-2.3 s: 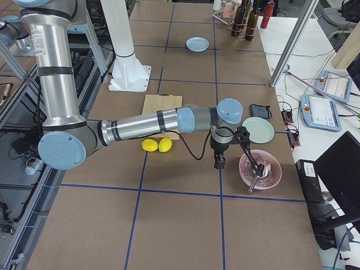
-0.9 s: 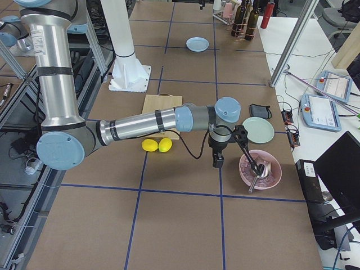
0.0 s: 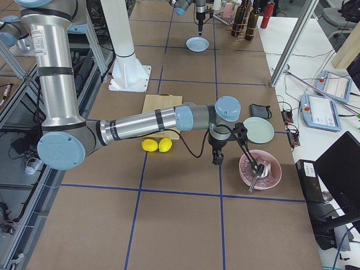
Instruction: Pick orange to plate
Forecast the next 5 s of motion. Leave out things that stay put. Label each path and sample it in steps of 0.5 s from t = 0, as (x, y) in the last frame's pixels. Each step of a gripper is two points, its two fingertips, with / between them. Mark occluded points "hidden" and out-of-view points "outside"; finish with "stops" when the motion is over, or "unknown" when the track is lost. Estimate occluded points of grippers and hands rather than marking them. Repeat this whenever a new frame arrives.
light blue plate: (197, 44) (197, 44) (197, 44) (198, 50) (200, 59) (202, 67) (201, 74) (200, 79) stops
right gripper: (218, 165)/(217, 162) (217, 164)/(216, 161) (217, 162)/(216, 160) (217, 161)/(216, 158) (217, 160)/(216, 157) (217, 159)/(217, 156) (217, 158)/(217, 155) (217, 155)/(216, 152) (216, 147)/(215, 144) (215, 139)/(214, 136) (202, 132)/(202, 128)
left gripper: (200, 36)/(200, 34) (200, 38)/(200, 36) (200, 40)/(200, 38) (200, 46)/(200, 44) (201, 53)/(201, 52) (201, 61)/(201, 60) (200, 68)/(200, 66) (199, 72)/(199, 70) (200, 71)/(200, 69) (201, 71)/(200, 68) (202, 65)/(202, 62)

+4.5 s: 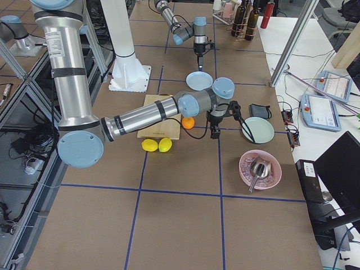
orange fruit: (188, 123) (188, 123) (188, 123) (188, 123) (188, 123) (192, 108) (197, 93) (201, 81) stops
right gripper: (215, 139)/(214, 136) (202, 132)/(202, 128) (192, 126)/(192, 122) (190, 128)/(189, 122) (187, 130)/(187, 122) (190, 115)/(192, 107) (194, 98)/(197, 91) (197, 86)/(201, 79) (197, 81)/(202, 74) stops
left gripper: (201, 71)/(200, 67) (202, 65)/(202, 62) (204, 60)/(203, 57) (204, 59)/(203, 56) (204, 59)/(204, 56) (205, 50)/(204, 48) (205, 41)/(204, 39) (206, 34)/(205, 32) (208, 29)/(207, 27) stops

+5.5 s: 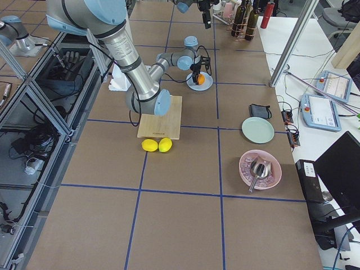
right gripper: (196, 84)/(200, 78) (196, 82)/(200, 76) (197, 81)/(200, 75) (205, 100)/(206, 95) (216, 129)/(216, 125) (223, 152)/(222, 148) (221, 161)/(220, 158) (219, 165)/(219, 162) (217, 167)/(216, 164) (213, 169)/(213, 166) (213, 170)/(212, 166)

